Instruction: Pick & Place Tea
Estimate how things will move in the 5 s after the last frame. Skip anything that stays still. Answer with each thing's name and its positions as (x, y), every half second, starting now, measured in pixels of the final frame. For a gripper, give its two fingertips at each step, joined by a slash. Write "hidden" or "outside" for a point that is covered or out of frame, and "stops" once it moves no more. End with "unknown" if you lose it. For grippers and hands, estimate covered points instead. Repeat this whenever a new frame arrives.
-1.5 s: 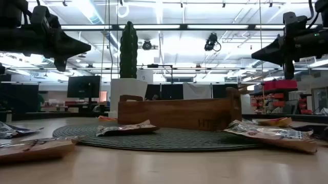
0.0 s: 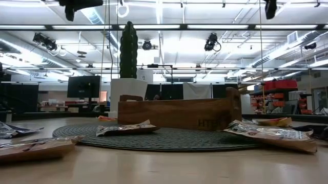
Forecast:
dark foil tea packet: (244, 122) (244, 122) (244, 122) (244, 122) (244, 122) (244, 122) (242, 114) (218, 70) (188, 8) (184, 0) hidden
robot's left gripper: (105, 3)/(105, 3) (107, 16)/(107, 14) (106, 19)/(108, 12) (106, 20)/(108, 13) (106, 20)/(108, 13) (106, 20)/(108, 13) (106, 20)/(108, 13) (107, 18)/(109, 11) outside outside outside
robot's right gripper: outside (246, 31)/(247, 36) (251, 70)/(252, 74) (244, 74)/(244, 77) (241, 100)/(240, 103) (236, 116)/(235, 117) (239, 120)/(239, 120) (212, 72)/(212, 72) (189, 6)/(189, 6) outside outside

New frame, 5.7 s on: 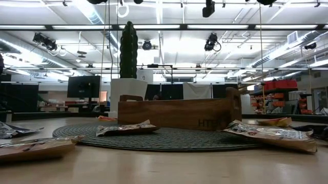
dark foil tea packet: hidden hidden hidden hidden hidden (156, 43) (147, 81) (152, 91) (148, 93) stops
robot's left gripper: outside outside outside outside outside (155, 37)/(155, 37) (149, 73)/(149, 73) (155, 82)/(155, 82) (153, 84)/(153, 84) (146, 84)/(146, 84) (151, 84)/(148, 85)
robot's right gripper: outside outside outside outside outside outside/(213, 8) (218, 18)/(219, 19) (215, 24)/(215, 24) (215, 22)/(215, 22) stops

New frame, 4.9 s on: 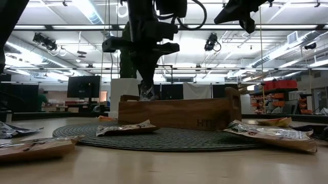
dark foil tea packet: (147, 94) (146, 94) (151, 99) stops
robot's left gripper: (149, 84)/(148, 84) (154, 84)/(146, 85) (160, 85)/(149, 87) (151, 63)/(148, 65) (101, 31)/(98, 26) (75, 27)/(72, 19) (11, 74)/outside outside (5, 118)/outside outside outside

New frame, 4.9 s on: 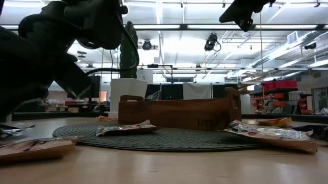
dark foil tea packet: (7, 130) (22, 115) (104, 55) (153, 20) (179, 0) hidden hidden hidden hidden hidden hidden
robot's left gripper: outside outside (95, 56)/(95, 56) (159, 22)/(159, 21) outside outside outside outside outside outside outside
robot's right gripper: (220, 21)/(220, 21) (222, 23)/(222, 24) (221, 20)/(221, 21) outside/(203, 3) outside outside outside outside outside outside outside

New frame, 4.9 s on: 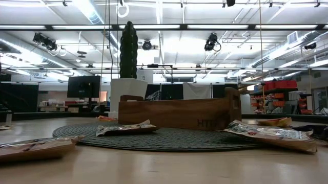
dark foil tea packet: hidden hidden hidden hidden (159, 4) (155, 30) (150, 57) (148, 75) (147, 87) (146, 98) (147, 100)
robot's left gripper: outside outside outside outside outside (157, 27)/(157, 27) (151, 54)/(151, 54) (149, 73)/(149, 73) (146, 80)/(146, 80) (148, 90)/(148, 90) (152, 90)/(146, 90)

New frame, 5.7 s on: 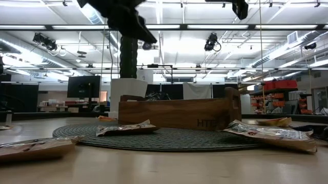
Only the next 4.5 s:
robot's left gripper: (157, 42)/(154, 42) (164, 61)/(161, 65) (168, 89)/(164, 92) (165, 103)/(161, 106) (163, 115)/(159, 117) (162, 115)/(160, 116) (157, 107)/(151, 110) (158, 112)/(151, 115) (158, 115)/(154, 118) (155, 117)/(155, 117)
robot's right gripper: outside/(205, 1) outside outside outside outside outside outside stops

